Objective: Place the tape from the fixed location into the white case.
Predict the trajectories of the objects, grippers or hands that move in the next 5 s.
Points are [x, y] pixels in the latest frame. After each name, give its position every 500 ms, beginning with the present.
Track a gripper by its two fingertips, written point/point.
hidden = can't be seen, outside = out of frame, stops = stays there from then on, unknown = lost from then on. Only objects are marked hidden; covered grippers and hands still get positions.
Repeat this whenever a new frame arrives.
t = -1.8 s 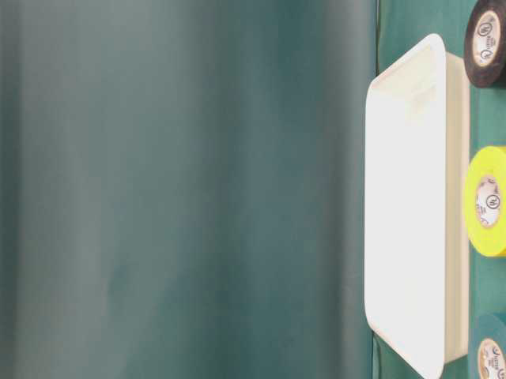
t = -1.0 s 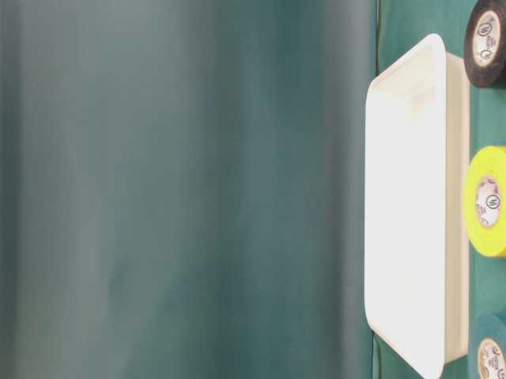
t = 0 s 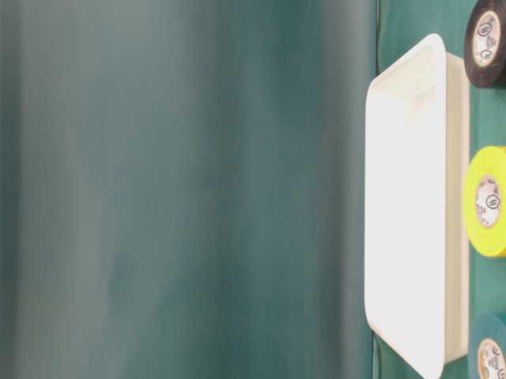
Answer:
robot's left gripper: outside outside [146, 328]/[120, 349] [150, 188]/[128, 175] [168, 168]/[151, 149] [207, 163]/[193, 143] [237, 218]/[228, 202] [226, 236]/[216, 225] [223, 222]/[212, 211] [217, 209]/[195, 169] [221, 201]/[195, 145]

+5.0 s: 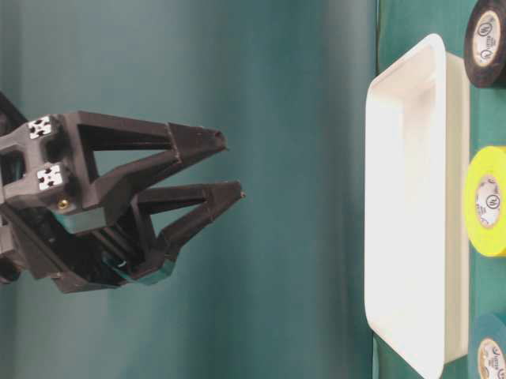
yellow tape roll: [491, 201] [491, 201] [491, 201] [491, 201] [491, 201] [491, 201] [490, 205] [489, 207] [484, 205] [477, 203] [379, 198]
robot's left gripper: [221, 200]/[194, 145] [267, 197]/[255, 140] [362, 210]/[374, 150] [423, 210]/[450, 149] [466, 218]/[504, 160] [477, 214]/outside [482, 211]/outside [492, 194]/[502, 180] [492, 192]/[502, 178] [483, 190]/[493, 176] [367, 193]/[371, 179]

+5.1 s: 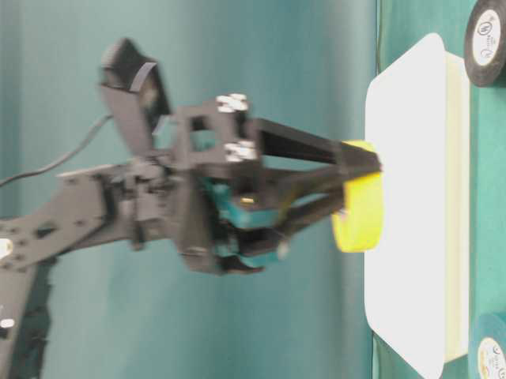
yellow tape roll: [357, 197] [279, 178] [243, 184] [207, 190] [180, 198] [186, 210] [195, 219] [212, 223] [230, 226] [256, 227] [312, 220]
robot's left gripper: [344, 189]/[346, 174] [264, 174]/[263, 160] [166, 193]/[158, 180] [162, 193]/[154, 180] [162, 192]/[154, 179] [169, 196]/[163, 183] [181, 218]/[178, 207] [183, 226]/[180, 215] [184, 224]/[181, 213] [260, 220]/[259, 209] [331, 213]/[332, 202]

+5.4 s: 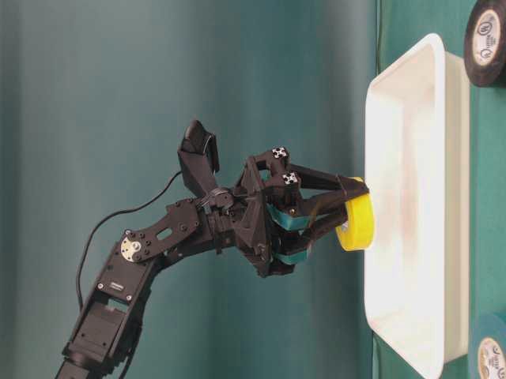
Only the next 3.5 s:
yellow tape roll: [354, 214] [373, 216] [399, 223] [405, 225] [411, 226] [417, 227] stops
robot's left gripper: [345, 205]/[347, 194] [362, 206]/[364, 195] [388, 213]/[392, 203] [384, 229]/[399, 187] [386, 228]/[401, 187] [344, 232]/[354, 192] [292, 231]/[295, 190] [271, 225]/[270, 184]

